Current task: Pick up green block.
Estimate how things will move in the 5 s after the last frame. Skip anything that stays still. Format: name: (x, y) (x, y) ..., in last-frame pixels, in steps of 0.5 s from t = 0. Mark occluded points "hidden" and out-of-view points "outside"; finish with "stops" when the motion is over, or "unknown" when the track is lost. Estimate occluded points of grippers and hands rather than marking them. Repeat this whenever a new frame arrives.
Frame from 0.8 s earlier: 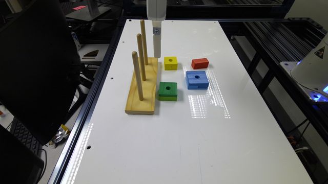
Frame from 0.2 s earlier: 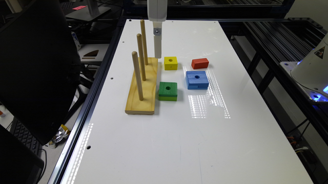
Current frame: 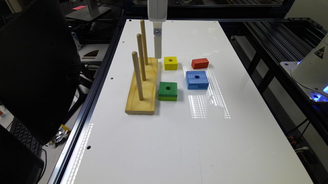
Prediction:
gripper: (159, 49) (160, 51) (162, 55) (169, 55) (175, 62) (175, 64) (174, 75) (172, 75) (171, 81) (170, 86) (168, 85)

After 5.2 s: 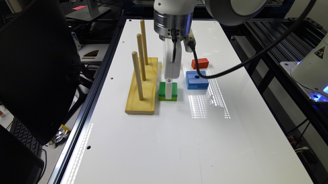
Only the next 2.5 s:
green block: (168, 91) (168, 91) (168, 91) (168, 92) (167, 88) (168, 74)
gripper: (168, 86) (166, 91) (167, 92) (166, 93) (165, 89) (165, 77)

